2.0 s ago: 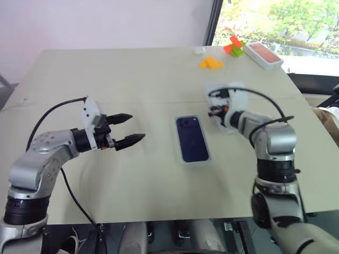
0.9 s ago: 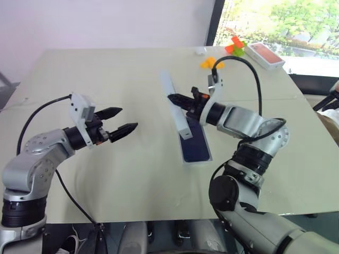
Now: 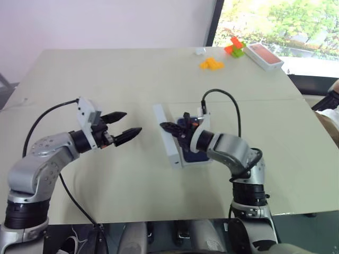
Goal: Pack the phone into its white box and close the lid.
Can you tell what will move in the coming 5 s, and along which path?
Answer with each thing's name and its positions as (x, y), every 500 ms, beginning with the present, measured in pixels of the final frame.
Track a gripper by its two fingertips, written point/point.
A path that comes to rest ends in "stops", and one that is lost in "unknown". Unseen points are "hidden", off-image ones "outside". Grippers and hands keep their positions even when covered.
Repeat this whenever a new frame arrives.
white box lid with blue phone picture: (167, 137) (169, 135) (169, 135) (172, 135) (175, 134) (178, 134) (179, 134) (192, 138) (194, 139) (196, 139) (197, 139)
left gripper: (127, 113)/(142, 128) (136, 123)/(150, 138) (158, 132)/(159, 133) (164, 131)/(165, 132) (167, 131)/(168, 132) (170, 130)/(170, 131) (171, 128)/(172, 130) (185, 129)/(186, 130) (183, 126)/(184, 127) (176, 132)/(177, 133) (180, 140)/(180, 142)
right gripper: (159, 124)/(162, 128) (163, 126)/(165, 129) (163, 125)/(165, 129) (166, 121)/(170, 126) (190, 107)/(189, 114) (214, 109)/(208, 123) (218, 114)/(213, 133) (225, 112)/(219, 134) (224, 114)/(219, 133) (220, 123)/(218, 131) (216, 131)/(215, 133)

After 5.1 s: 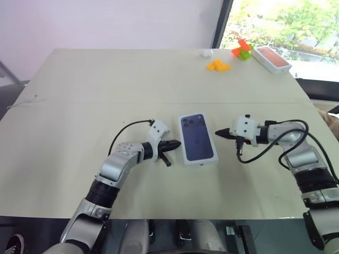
white box lid with blue phone picture: (198, 139) (198, 139) (199, 139) (202, 139) (203, 139) (204, 138) (205, 138) stops
white phone box base: (198, 142) (199, 142) (200, 142) (202, 142) (203, 142) (204, 141) (205, 141) (205, 141) (205, 141) (205, 142) hidden
left gripper: (181, 142)/(181, 143) (179, 142)/(179, 143) (176, 141)/(177, 143) (178, 146)/(179, 147) (186, 145)/(186, 146) (186, 141)/(187, 142) (187, 138)/(188, 140) (192, 129)/(193, 130) (192, 124)/(193, 125) (185, 117)/(186, 119) (189, 129)/(190, 130)
right gripper: (215, 132)/(215, 133) (215, 131)/(215, 132) (215, 130)/(215, 131) (215, 130)/(215, 132) (216, 132)/(216, 134) (218, 129)/(218, 130) (219, 126)/(219, 128) (212, 123)/(212, 124) (206, 119)/(206, 120) (204, 113)/(204, 114) (208, 127)/(208, 128)

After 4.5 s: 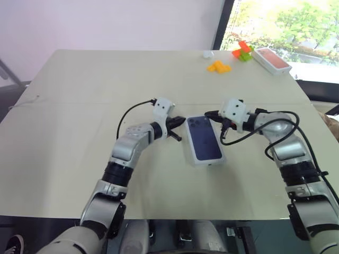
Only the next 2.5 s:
left gripper: (185, 117)/(186, 119) (189, 129)/(190, 130) (192, 141)/(193, 142) (179, 139)/(182, 143) (142, 123)/(152, 135) (115, 126)/(128, 140)
right gripper: (204, 113)/(204, 114) (208, 127)/(208, 128) (212, 141)/(212, 143) (214, 138)/(213, 144) (221, 118)/(216, 134) (229, 112)/(222, 132)

